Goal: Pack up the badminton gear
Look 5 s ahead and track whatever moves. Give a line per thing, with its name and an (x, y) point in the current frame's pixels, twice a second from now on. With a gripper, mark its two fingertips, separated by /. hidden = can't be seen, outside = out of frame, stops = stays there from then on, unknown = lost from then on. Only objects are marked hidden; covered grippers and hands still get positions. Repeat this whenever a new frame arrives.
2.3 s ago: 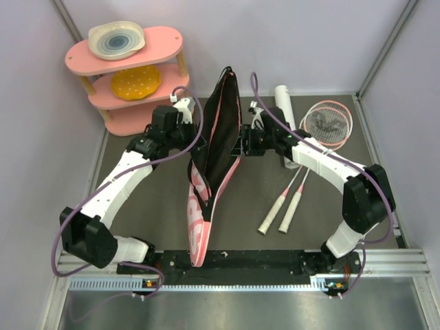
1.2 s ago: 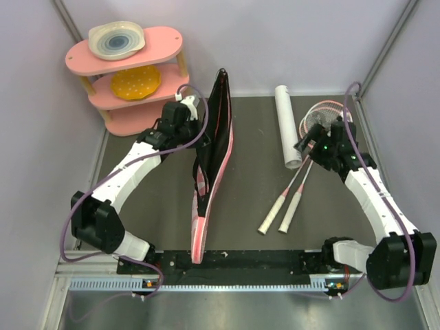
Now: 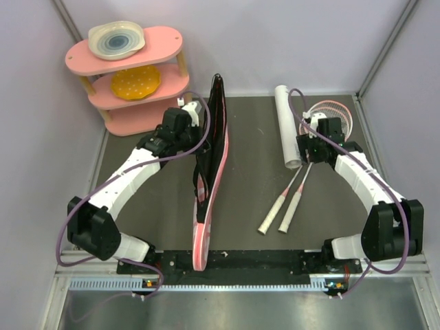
pink and black racket bag: (210, 166) (208, 166) (206, 167) (205, 167) (204, 167) (202, 163) (210, 159) (219, 154) (222, 176) (217, 179) (208, 174)
robot's left gripper: (209, 147)/(209, 147) (207, 145)/(207, 145) (202, 144)/(202, 144) (200, 140)/(200, 140) (198, 142)/(198, 142) (197, 142)/(197, 142) (171, 150)/(184, 150) (170, 136)/(189, 147) (227, 144)/(234, 162) (248, 157)/(251, 167) (236, 149)/(236, 149)
robot's right gripper: (303, 158)/(321, 154) (296, 156)/(318, 159) (222, 204)/(240, 189) (231, 173)/(254, 168) (202, 154)/(220, 154) (208, 163)/(208, 163) (220, 129)/(220, 129) (245, 140)/(245, 140) (257, 158)/(257, 158) (257, 160)/(257, 160) (257, 161)/(274, 139)

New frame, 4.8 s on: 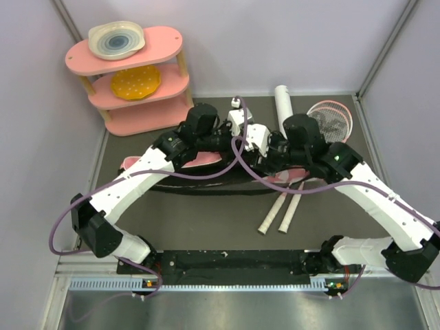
pink and black racket bag: (213, 173) (199, 175) (189, 177) (190, 177) (204, 166) (210, 157) (218, 158) (214, 164) (214, 168) stops
white shuttlecock tube: (287, 127) (283, 123) (280, 120) stops
robot's left gripper: (248, 152)/(248, 152) (219, 143)/(219, 143) (214, 143)/(214, 143) (217, 148)/(217, 148) (209, 137)/(211, 138) (208, 138)/(217, 141) (220, 126)/(220, 126) (212, 135)/(212, 135) (210, 141)/(210, 141) stops
robot's right gripper: (253, 164)/(258, 148) (267, 140)/(293, 140) (244, 146)/(262, 157) (250, 150)/(255, 155) (248, 125)/(248, 125) (234, 123)/(234, 123) (234, 107)/(239, 106) (253, 138)/(276, 137) (295, 163)/(313, 171) (310, 171)/(315, 174) (310, 163)/(314, 165)

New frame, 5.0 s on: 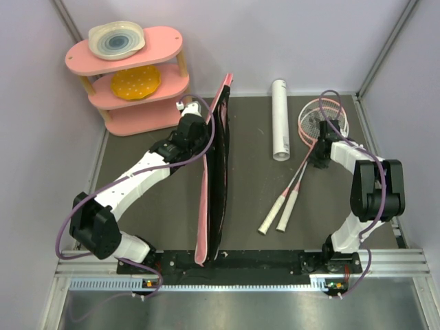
pink and black racket bag: (215, 171) (215, 172) (215, 173) (215, 173) (211, 173) (211, 173) (211, 173) (212, 173) (212, 172) (218, 160) (221, 155)
pink badminton racket: (309, 157) (309, 157) (309, 157) (308, 153) (293, 152) (288, 160) (288, 161) (290, 156) (266, 155) (243, 174) (237, 178)
robot's left gripper: (210, 143)/(210, 143) (211, 144)/(211, 144) (212, 145)/(212, 145) (211, 145)/(211, 145) (206, 145)/(206, 145) (207, 146)/(207, 146) (207, 146)/(207, 146) (208, 146)/(208, 146) (209, 145)/(209, 145) (214, 133)/(214, 133) (215, 127)/(215, 127)
robot's right gripper: (310, 163)/(314, 165) (312, 159)/(315, 161) (307, 160)/(309, 161) (308, 156)/(308, 156) (291, 161)/(291, 161) (287, 169)/(287, 169) (283, 169)/(286, 170) (286, 167)/(286, 167) (262, 161)/(262, 161) (236, 180)/(236, 180) (231, 179)/(231, 179)

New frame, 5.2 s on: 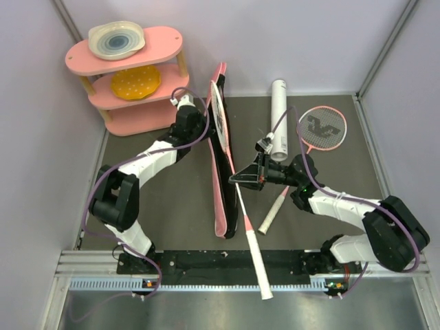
pink and black racket bag: (222, 153) (222, 151) (221, 149) (221, 146) (223, 143) (223, 147) (223, 155) (225, 158) (223, 160) (223, 159) (224, 154)
pink badminton racket: (235, 179) (235, 179) (234, 178) (233, 179) (232, 184) (228, 188) (224, 174) (225, 171) (224, 175) (226, 175) (225, 169)
robot's left gripper: (215, 127)/(215, 127) (215, 124)/(215, 124) (216, 126)/(216, 126) (214, 121)/(214, 121) (215, 119)/(216, 119) (214, 120)/(214, 120) (217, 133)/(217, 133) (215, 138)/(215, 138) (217, 139)/(217, 139) (218, 140)/(218, 140) (224, 142)/(225, 142)
robot's right gripper: (229, 179)/(229, 179) (228, 190)/(228, 190) (222, 178)/(222, 178) (229, 178)/(229, 178) (226, 185)/(226, 185) (224, 188)/(224, 188) (217, 160)/(217, 160) (219, 156)/(221, 158) (220, 178)/(224, 178) (222, 180)/(222, 180) (221, 166)/(221, 166)

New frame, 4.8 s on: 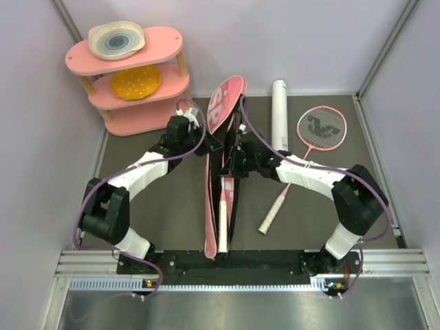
pink and black racket bag: (223, 158) (225, 149) (229, 145) (225, 173) (224, 177) (224, 178) (223, 176) (221, 173) (217, 171) (214, 171) (213, 171)
pink badminton racket: (225, 175) (225, 163) (225, 160) (225, 176) (225, 178) (225, 177) (225, 174) (223, 172) (218, 170) (215, 170) (214, 171)
robot's left gripper: (223, 146)/(223, 146) (224, 138)/(224, 138) (230, 134)/(230, 134) (231, 152)/(231, 152) (229, 156)/(229, 156) (228, 157)/(228, 157) (228, 158)/(228, 158) (224, 155)/(224, 155) (221, 148)/(221, 148) (219, 149)/(219, 149) (217, 148)/(217, 148)
robot's right gripper: (221, 174)/(221, 174) (222, 161)/(222, 161) (221, 159)/(222, 159) (229, 159)/(239, 160) (230, 152)/(243, 154) (239, 155)/(247, 156) (246, 152)/(246, 152) (244, 153)/(245, 153) (261, 145)/(281, 147) (296, 161)/(311, 169) (295, 172)/(304, 177)

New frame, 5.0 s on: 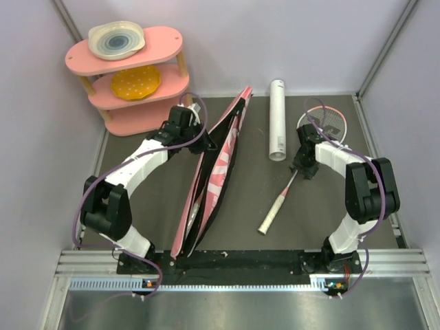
pink and black racket bag: (213, 171) (212, 173) (213, 176) (217, 175) (228, 167) (234, 155) (235, 155) (234, 158) (233, 164) stops
pink badminton racket: (214, 171) (212, 172) (214, 174) (219, 173) (228, 167) (234, 155) (234, 155) (234, 158) (233, 164) stops
pink badminton racket: (304, 159) (307, 161) (311, 151) (279, 151) (248, 155) (240, 178) (239, 188) (236, 192) (233, 184) (231, 174) (232, 171)
robot's left gripper: (217, 148)/(217, 148) (215, 149)/(215, 149) (218, 152)/(218, 152) (221, 152)/(221, 152) (227, 142)/(227, 142) (229, 131)/(229, 131) (226, 131)/(226, 131) (225, 135)/(225, 135) (226, 143)/(226, 143) stops
robot's right gripper: (295, 172)/(304, 177) (301, 174)/(301, 174) (305, 169)/(305, 169) (278, 171)/(278, 171) (244, 170)/(244, 170) (239, 188)/(239, 188) (237, 195)/(237, 195) (234, 196)/(234, 196) (231, 185)/(231, 185) (230, 162)/(230, 162) (232, 166)/(232, 166)

